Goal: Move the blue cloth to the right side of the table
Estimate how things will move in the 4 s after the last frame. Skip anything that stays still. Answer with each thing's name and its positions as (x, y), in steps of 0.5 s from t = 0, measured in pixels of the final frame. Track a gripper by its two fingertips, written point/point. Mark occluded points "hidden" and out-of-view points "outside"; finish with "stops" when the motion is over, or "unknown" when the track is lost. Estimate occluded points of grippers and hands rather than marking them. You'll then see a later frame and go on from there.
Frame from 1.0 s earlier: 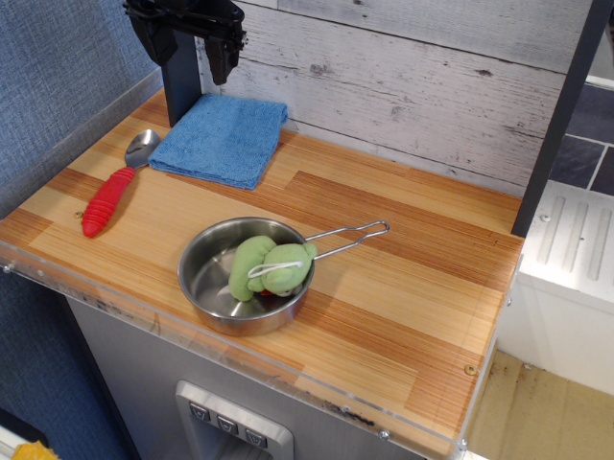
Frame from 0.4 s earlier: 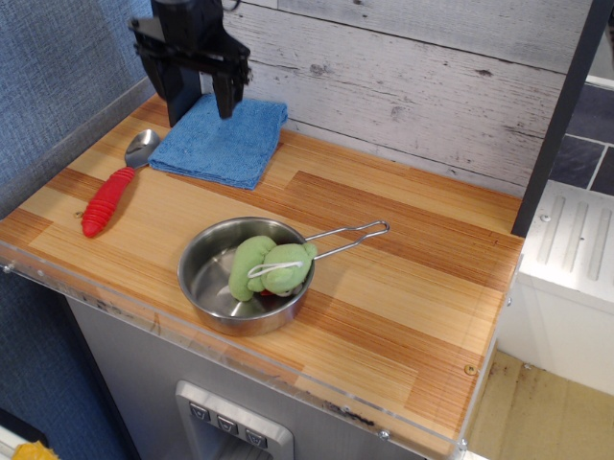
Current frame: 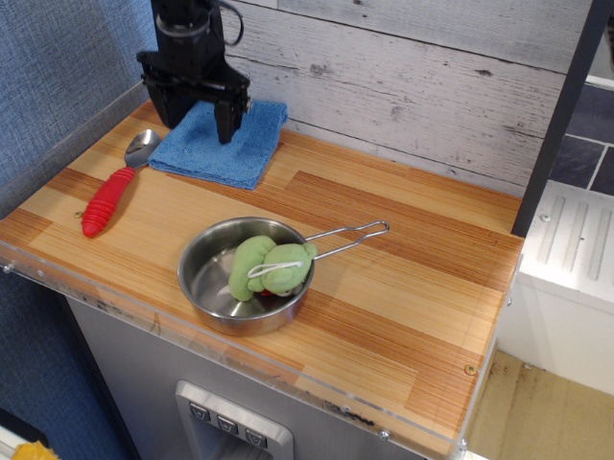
blue cloth: (223, 139) (223, 139) (224, 140) (298, 170) (372, 199) (437, 230) (423, 228) stops
black robot gripper: (171, 126)/(224, 143) (174, 141)/(225, 157) (176, 150)/(226, 166) (248, 175)/(302, 197) (320, 199)/(377, 228) (382, 226)/(439, 259) (363, 220)/(420, 252) (364, 186)/(426, 218) (373, 157)/(437, 190)

